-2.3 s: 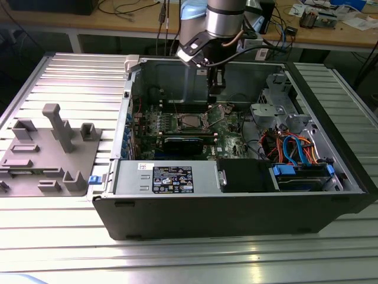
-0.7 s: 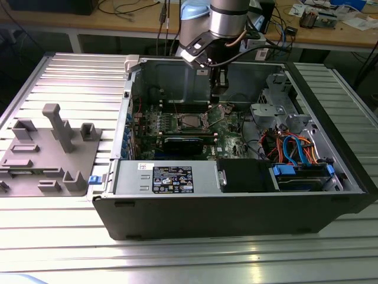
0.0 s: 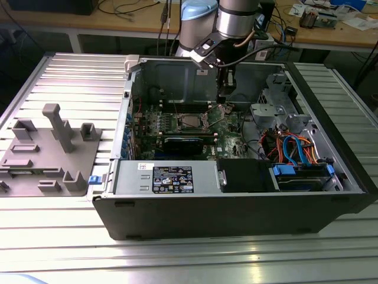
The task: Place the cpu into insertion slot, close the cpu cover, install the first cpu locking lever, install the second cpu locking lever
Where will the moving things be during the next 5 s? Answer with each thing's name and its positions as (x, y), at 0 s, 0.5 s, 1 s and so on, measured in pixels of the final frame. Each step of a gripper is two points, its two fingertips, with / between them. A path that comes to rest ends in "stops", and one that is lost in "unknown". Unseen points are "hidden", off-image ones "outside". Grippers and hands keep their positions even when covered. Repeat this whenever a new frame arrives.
gripper: (219, 102)/(219, 102) (222, 103)/(222, 103) (224, 103)/(224, 103) (226, 105)/(226, 105) (228, 106)/(228, 106) (230, 108)/(230, 108) (230, 110)/(230, 110) (230, 111)/(230, 111) (228, 111)/(228, 111) stops

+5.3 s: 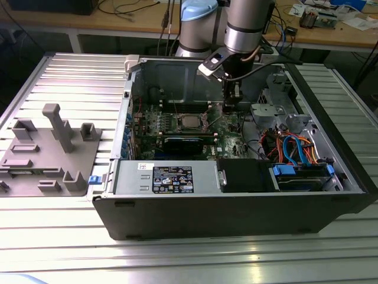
gripper: (226, 111)/(226, 111) (225, 111)/(225, 111) (224, 111)/(224, 111) (223, 111)/(223, 111) (221, 111)/(221, 111) (220, 111)/(220, 111) (218, 111)/(218, 111) (217, 111)/(217, 111) (215, 111)/(215, 111) stops

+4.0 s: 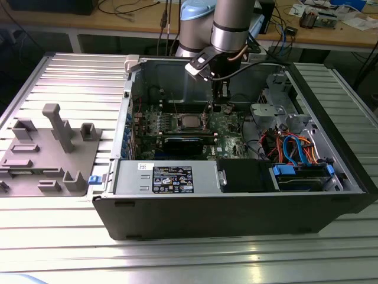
metal CPU socket cover: (208, 112) (207, 112) (207, 112) (206, 112) (205, 112) (205, 112) (197, 116) (192, 120) stops
gripper: (215, 111)/(215, 111) (214, 111)/(214, 111) (213, 111)/(213, 111) (212, 111)/(212, 111) (211, 111)/(211, 110) (210, 111)/(210, 110) (210, 111)/(210, 110) (209, 111)/(209, 111) (203, 111)/(203, 111) (198, 113)/(198, 113) (193, 114)/(193, 114)

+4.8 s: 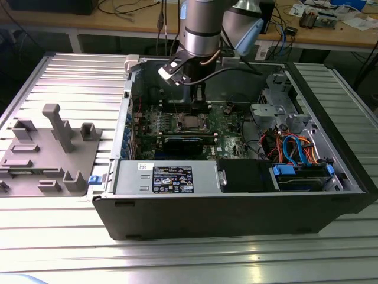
gripper: (194, 114)/(194, 114) (190, 115)/(190, 115) (187, 116)/(187, 116) (185, 119)/(185, 119) (184, 120)/(184, 120) (184, 121)/(184, 121) (184, 121)/(184, 121) (183, 122)/(183, 122) (183, 122)/(183, 122) (183, 121)/(183, 121) (187, 121)/(187, 121)

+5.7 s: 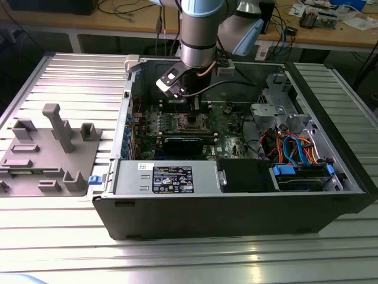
gripper: (191, 121)/(191, 121) (191, 121)/(191, 121) (191, 121)/(191, 121) (191, 121)/(191, 121) (191, 120)/(191, 119) (192, 119)/(192, 118) (192, 118)/(192, 118) (192, 117)/(192, 117) (192, 115)/(192, 115) stops

